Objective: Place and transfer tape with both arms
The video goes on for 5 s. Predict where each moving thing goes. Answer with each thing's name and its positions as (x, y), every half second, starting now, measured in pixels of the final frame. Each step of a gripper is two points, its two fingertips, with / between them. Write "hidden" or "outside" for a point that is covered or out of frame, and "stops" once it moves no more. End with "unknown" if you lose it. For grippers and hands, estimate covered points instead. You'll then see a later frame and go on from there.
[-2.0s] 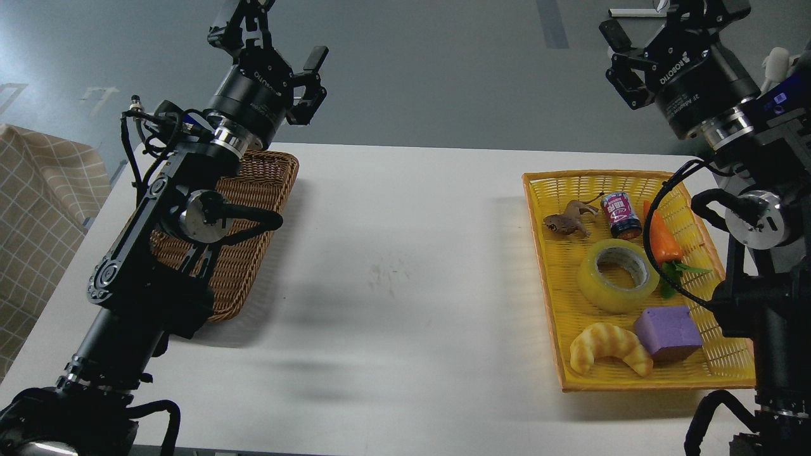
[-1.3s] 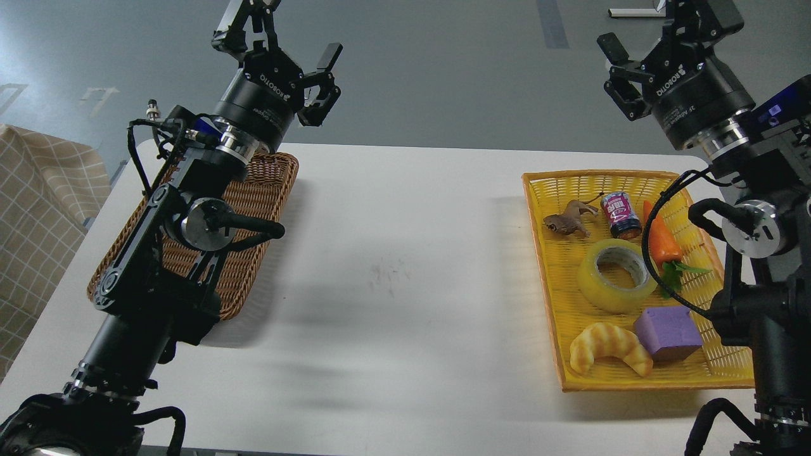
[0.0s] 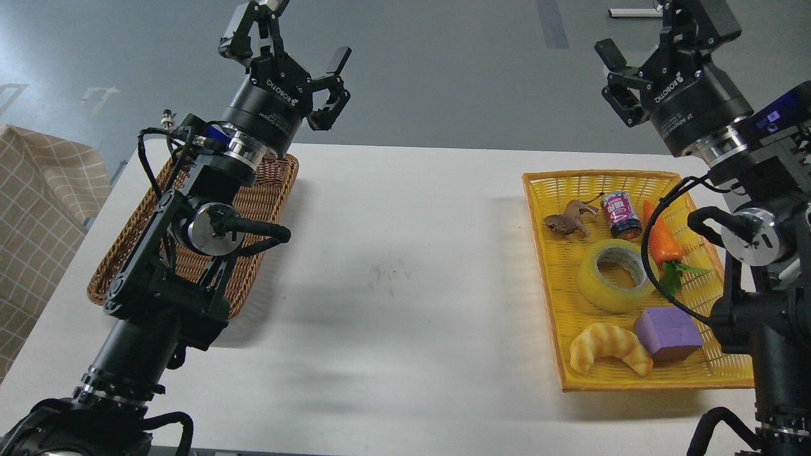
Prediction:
robot's left gripper: outside/(341, 45) outside/(343, 45) outside/(342, 47) outside/(339, 49) outside/(341, 54) (290, 3)/(341, 57) (287, 17)/(336, 69) (286, 23)/(334, 74) stops
robot's right gripper: outside/(604, 36) outside/(594, 40) (619, 11)/(609, 64) (708, 108)/(738, 139) (746, 121)/(776, 154) (668, 210)/(720, 215) (641, 234)/(679, 234) (622, 253)/(659, 254) (626, 263)/(662, 265) (626, 262)/(655, 263) (631, 261)/(653, 262)

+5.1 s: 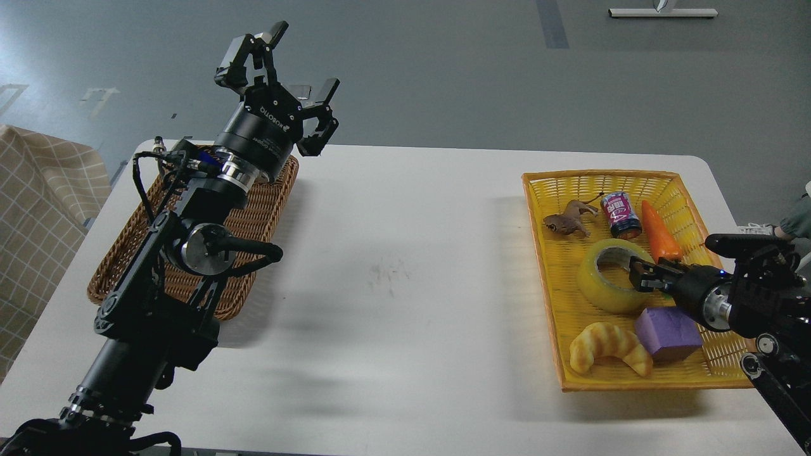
yellow tape roll: (617, 275) (618, 272) (615, 251) (589, 150) (482, 185) (416, 219) (399, 239) (405, 244) (408, 252) (411, 261) (411, 265)
robot's left gripper: (281, 25)/(329, 77) (281, 28)/(329, 79) (280, 28)/(329, 79) (280, 27)/(329, 79) (278, 28)/(326, 79) (273, 26)/(321, 78) (267, 35)/(315, 85) (264, 35)/(312, 85) stops
robot's right gripper: (631, 262)/(653, 263) (637, 263)/(648, 263) (638, 239)/(643, 239) (613, 138)/(613, 137) (491, 177)/(491, 177) (431, 207)/(431, 207) (423, 224)/(423, 224) (424, 228)/(427, 227) (426, 244)/(429, 242) (428, 247)/(432, 245) (426, 253)/(431, 252)

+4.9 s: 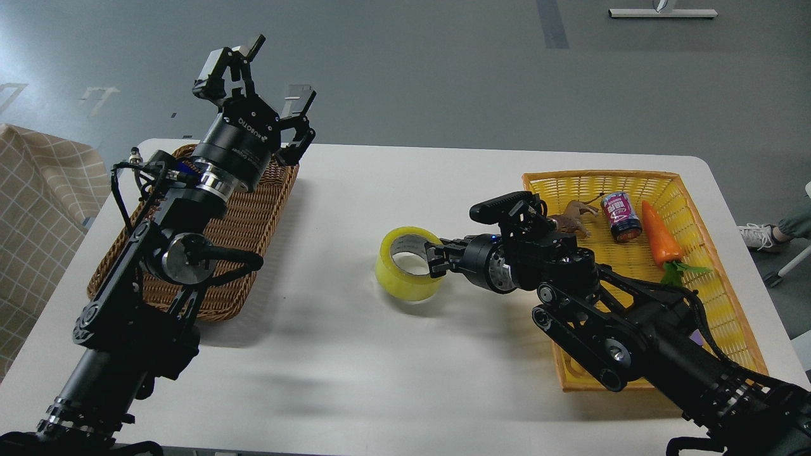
yellow tape roll: (412, 263) (409, 274) (406, 282) stops
robot's left gripper: (258, 38)/(306, 88) (256, 35)/(305, 85) (256, 35)/(305, 85) (255, 34)/(304, 85) (238, 29)/(289, 79) (221, 8)/(274, 62) outside/(270, 48) (355, 115)/(333, 134) (358, 210)/(314, 196) (387, 242)/(347, 221) (403, 244)/(363, 223)
robot's right gripper: (428, 249)/(433, 247) (425, 258)/(429, 256) (416, 269)/(432, 263) (410, 262)/(452, 246) (425, 193)/(470, 190) (523, 88)/(542, 123) outside outside outside outside outside

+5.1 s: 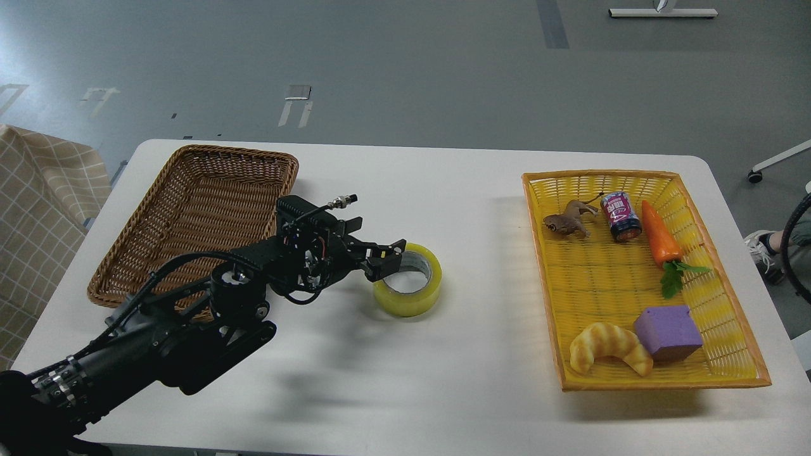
yellow tape roll: (407, 280) (407, 280) (407, 280) (405, 278) (401, 268) (388, 227) (326, 176) (245, 164) (213, 184) (200, 207) (206, 221)
robot's left gripper: (404, 244)/(364, 224) (403, 252)/(363, 233) (398, 256)/(374, 244) (395, 257)/(381, 249) (391, 255)/(387, 253) (385, 211)/(382, 209) (306, 149)/(301, 146) (211, 135)/(205, 132) (191, 172)/(181, 168) (190, 193)/(162, 185) (208, 199)/(162, 188)

